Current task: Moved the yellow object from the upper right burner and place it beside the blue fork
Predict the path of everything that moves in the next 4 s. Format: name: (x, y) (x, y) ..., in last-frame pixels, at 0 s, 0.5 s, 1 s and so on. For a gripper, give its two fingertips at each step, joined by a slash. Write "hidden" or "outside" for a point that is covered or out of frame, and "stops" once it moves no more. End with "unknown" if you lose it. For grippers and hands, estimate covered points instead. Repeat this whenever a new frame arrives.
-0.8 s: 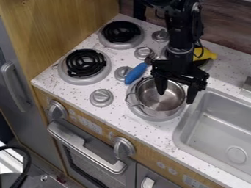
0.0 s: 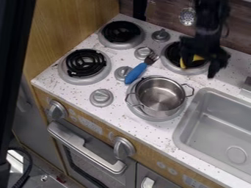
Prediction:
yellow toy banana: (197, 56) (197, 56) (197, 56) (197, 56) (197, 57) (171, 49) (146, 42) (126, 39) (119, 40)
black robot gripper: (187, 67)/(211, 77) (181, 65)/(204, 75) (175, 62)/(198, 73) (175, 62)/(196, 71) (178, 62)/(198, 68) (154, 55)/(172, 60) (133, 50)/(148, 54) (116, 49)/(131, 52) (110, 52)/(125, 55)

